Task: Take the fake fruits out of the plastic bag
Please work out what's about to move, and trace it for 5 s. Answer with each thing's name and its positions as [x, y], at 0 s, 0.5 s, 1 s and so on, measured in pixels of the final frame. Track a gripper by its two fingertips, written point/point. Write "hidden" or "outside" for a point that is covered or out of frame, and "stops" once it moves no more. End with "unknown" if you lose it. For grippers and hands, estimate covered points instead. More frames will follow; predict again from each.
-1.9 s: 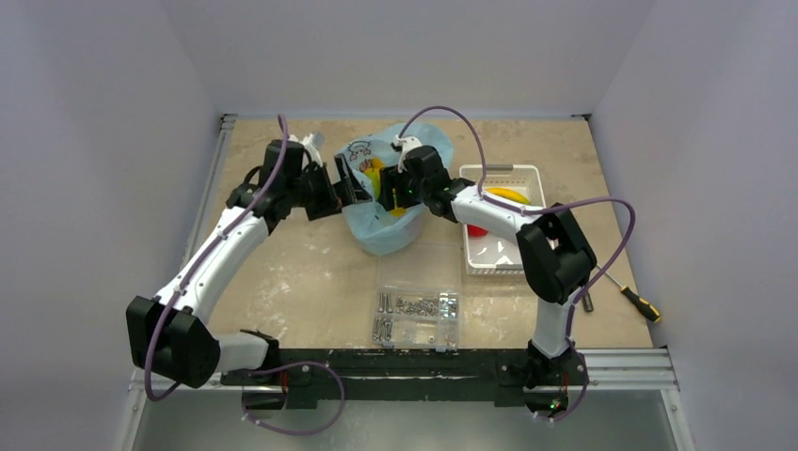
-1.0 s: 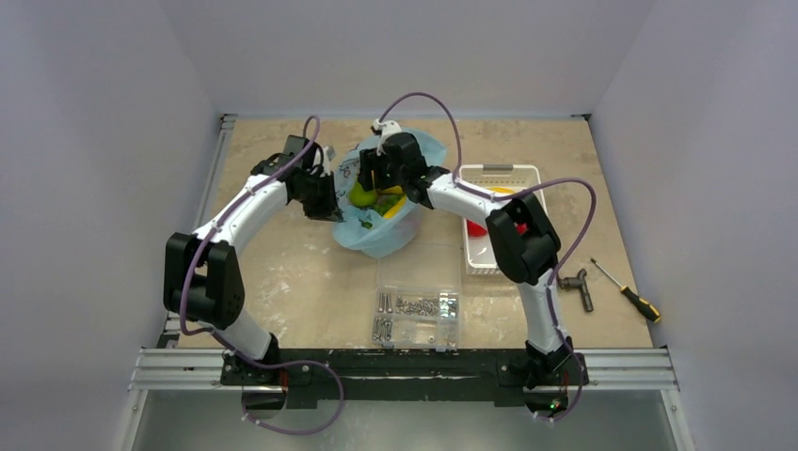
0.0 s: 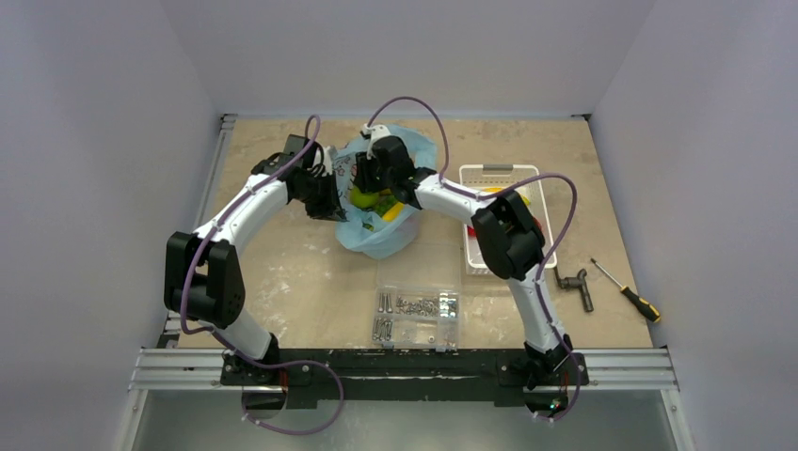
green pear: [364, 196] [379, 186] [427, 198] [480, 239] [499, 249] [507, 251] [503, 254] [498, 255] stops
robot's right gripper: [356, 179]/[363, 177] [365, 168]/[373, 165] [436, 177]/[446, 175] [497, 223]/[506, 226] [480, 232]/[496, 236] [443, 197]/[469, 195] [370, 189]/[380, 185] [361, 178]/[374, 171] [367, 177]/[386, 164] [369, 187]/[387, 173] [373, 179]/[381, 173]

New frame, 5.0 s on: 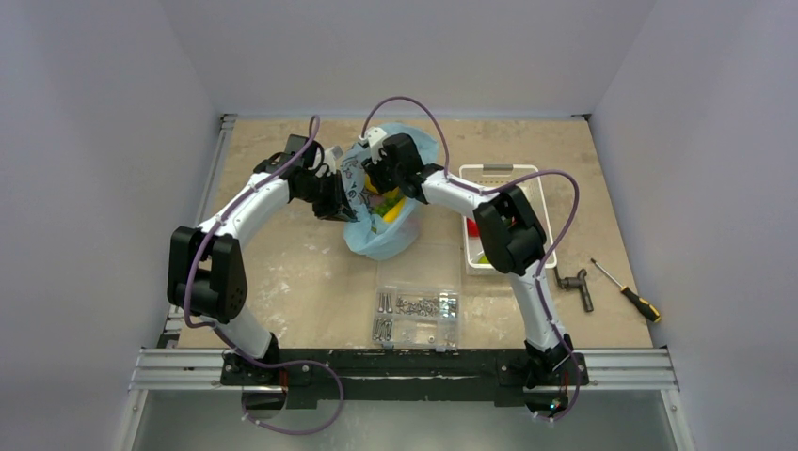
yellow-orange mango: [382, 186] [382, 188] hidden [380, 183] [379, 190] [441, 214] [505, 237] [521, 245] stops
robot's right gripper: [373, 179]/[381, 172] [370, 186]/[387, 171] [374, 188]/[388, 176] [379, 174]/[395, 161] [378, 203]/[392, 191] [374, 187]/[390, 177] [497, 210]/[516, 221] [519, 240]/[536, 254] [510, 232]/[538, 252] [472, 212]/[505, 219] [378, 188]/[405, 180]

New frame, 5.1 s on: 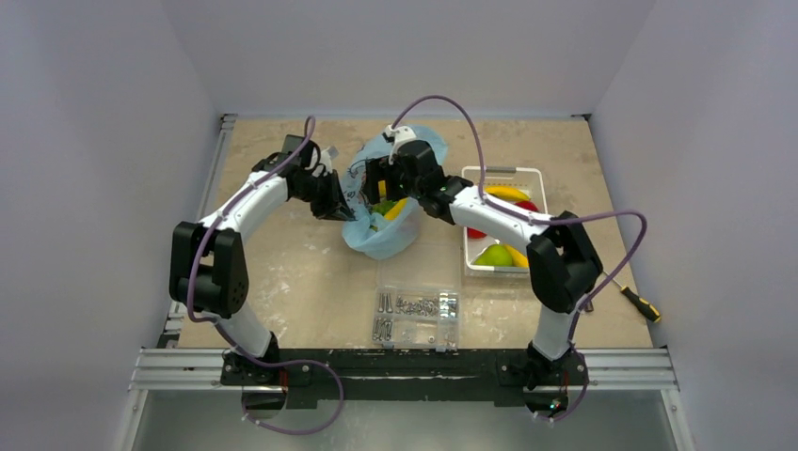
yellow lemon: [382, 186] [380, 187] [380, 187] hidden [382, 182] [384, 171] [461, 172] [479, 189] [479, 196] [478, 202] [478, 203]
robot's right gripper: [365, 188]/[391, 180] [359, 177]/[383, 167] [366, 186]/[390, 174] [371, 188]/[392, 177] [370, 185]/[392, 174] [354, 181]/[373, 173] [452, 172]/[475, 175] [474, 184]/[494, 195] [470, 181]/[495, 194] [451, 172]/[479, 178] [377, 170]/[387, 168]

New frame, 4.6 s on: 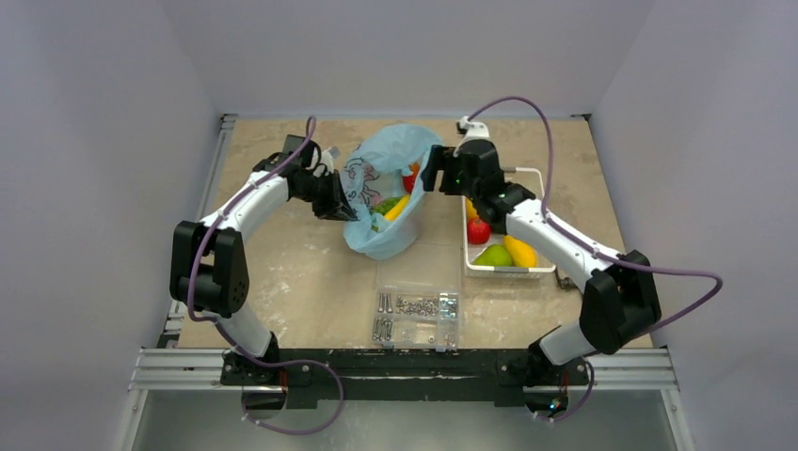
light blue plastic bag: [389, 188] [390, 189] [392, 191] [392, 190] [387, 185] [394, 188] [399, 191] [400, 193] stops
red apple: [411, 181] hidden hidden hidden hidden [400, 184] hidden hidden [400, 207] stops
robot's left gripper: [357, 219]/[357, 219] [358, 220]/[358, 220] [358, 220]/[358, 220] [359, 216]/[359, 216] [351, 216]/[351, 216] [364, 222]/[364, 222] [369, 234]/[369, 234] stops
robot's right gripper: [423, 174]/[449, 174] [378, 180]/[386, 179] [395, 205]/[411, 204] [387, 203]/[413, 202] [368, 173]/[393, 172] [386, 205]/[398, 203] [393, 224]/[408, 222] [394, 205]/[408, 204] [393, 191]/[404, 190] [404, 195]/[416, 194] [402, 203]/[421, 201]

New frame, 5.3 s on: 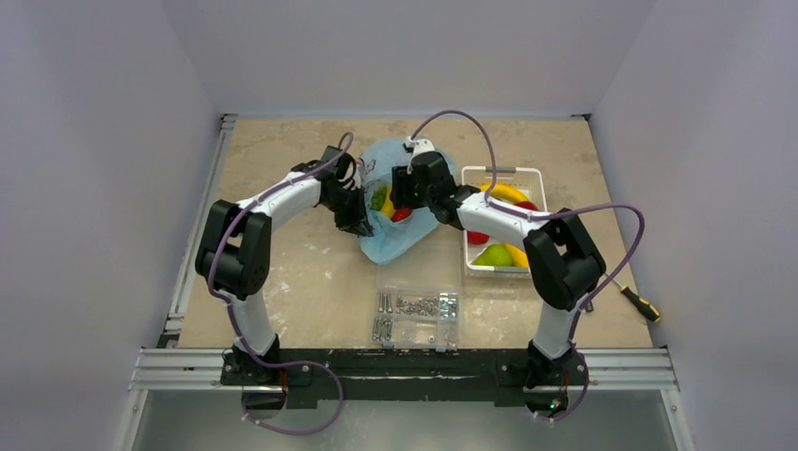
red apple: [401, 211] hidden hidden [399, 194] [416, 187] hidden hidden hidden hidden [509, 194] [509, 194]
robot's right gripper: [392, 196]/[406, 193] [392, 210]/[408, 207] [393, 212]/[406, 209] [389, 189]/[404, 186] [397, 179]/[412, 178] [474, 193]/[490, 196] [467, 211]/[483, 212] [507, 215]/[522, 220] [492, 186]/[523, 196] [439, 196]/[459, 196] [376, 167]/[392, 165]

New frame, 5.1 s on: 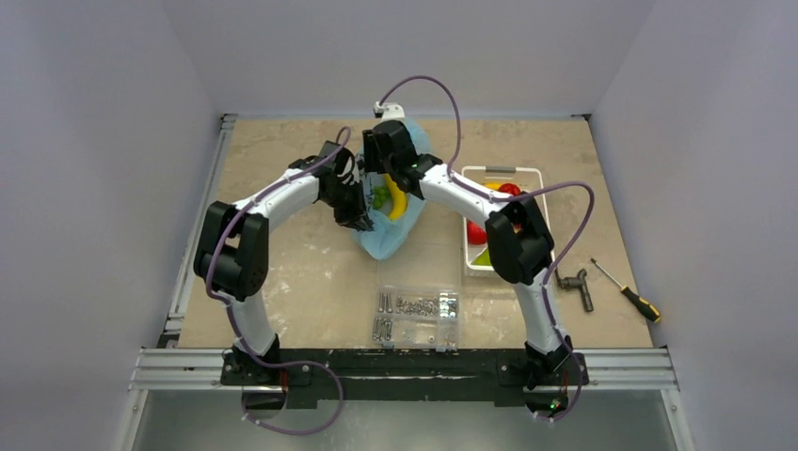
yellow banana: [397, 198] [398, 202] [395, 203] [397, 203] [396, 202] [395, 192] [403, 184] [416, 182] [422, 196] [416, 225] [473, 231]
robot's right gripper: [367, 155]/[383, 153] [385, 184]/[409, 180] [387, 197]/[402, 195] [388, 197]/[404, 195] [392, 195]/[400, 193] [388, 182]/[397, 181] [406, 164]/[415, 162] [416, 168]/[425, 166] [415, 172]/[424, 170] [413, 224]/[421, 222] [465, 221]/[475, 221]

